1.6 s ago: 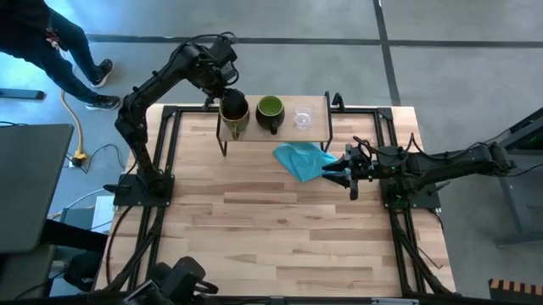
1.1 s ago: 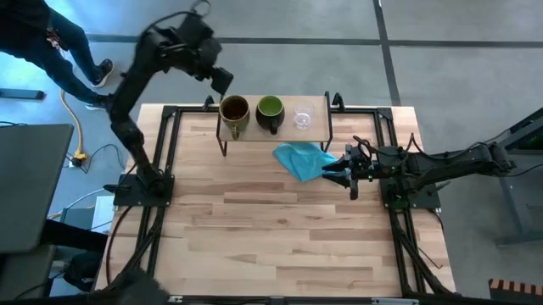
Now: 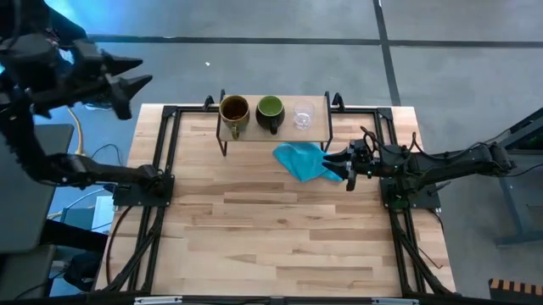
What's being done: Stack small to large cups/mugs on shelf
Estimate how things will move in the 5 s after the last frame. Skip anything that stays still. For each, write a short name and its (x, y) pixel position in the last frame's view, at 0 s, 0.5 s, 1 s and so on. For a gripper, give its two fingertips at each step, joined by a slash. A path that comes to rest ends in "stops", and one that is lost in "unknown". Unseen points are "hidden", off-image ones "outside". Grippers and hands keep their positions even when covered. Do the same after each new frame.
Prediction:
robot's left gripper: (147, 58)/(156, 72) (134, 88)/(136, 105) (153, 95)/(156, 109) (165, 95)/(169, 107) (184, 106)/(186, 117) (200, 122)/(199, 133) (209, 140)/(207, 151) (214, 161)/(210, 172) (208, 154)/(205, 168) (200, 156)/(197, 170) (202, 158)/(199, 171)
robot's right gripper: (322, 163)/(323, 158) (322, 163)/(323, 157) (322, 162)/(323, 156) (322, 159)/(323, 153) (324, 152)/(325, 146) (323, 150)/(324, 144) (324, 151)/(324, 144) (322, 155)/(323, 148) (324, 167)/(323, 159) (333, 168)/(332, 160) (340, 169)/(339, 161)

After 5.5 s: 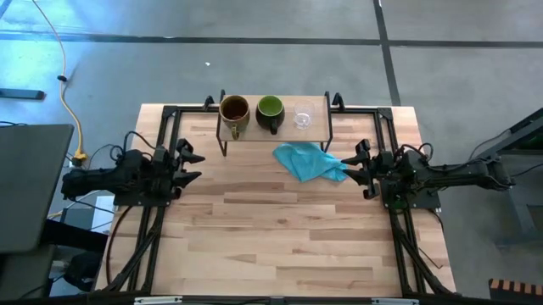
robot's left gripper: (205, 159)/(201, 172) (205, 160)/(201, 174) (205, 160)/(201, 173) (203, 161)/(198, 174) (198, 161)/(193, 175) (191, 161)/(185, 176) (186, 161)/(180, 176) (181, 161)/(174, 177) (182, 163)/(175, 178) (190, 166)/(183, 181) (196, 171)/(187, 184)
robot's right gripper: (343, 170)/(341, 162) (343, 171)/(342, 163) (347, 174)/(345, 166) (357, 176)/(354, 168) (372, 179)/(370, 170) (386, 186)/(385, 176) (386, 187)/(384, 177) (391, 186)/(389, 176) (390, 186)/(389, 177) (380, 189)/(376, 180) (352, 182)/(350, 174)

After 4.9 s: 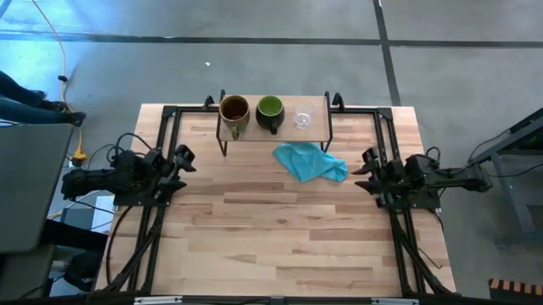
robot's left gripper: (195, 170)/(186, 183) (198, 172)/(189, 185) (200, 173)/(191, 185) (204, 179)/(195, 191) (206, 182)/(198, 193) (212, 184)/(205, 195) (215, 171)/(212, 183) (216, 167)/(215, 180) stops
robot's right gripper: (355, 183)/(352, 175) (346, 181)/(344, 173) (342, 179)/(341, 172) stops

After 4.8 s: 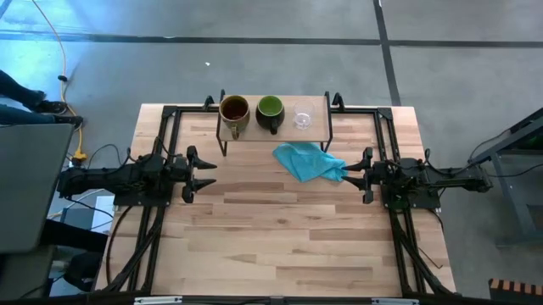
robot's left gripper: (217, 168)/(217, 180) (217, 168)/(217, 180) (213, 175)/(210, 188) (213, 177)/(210, 190) (214, 173)/(211, 186) stops

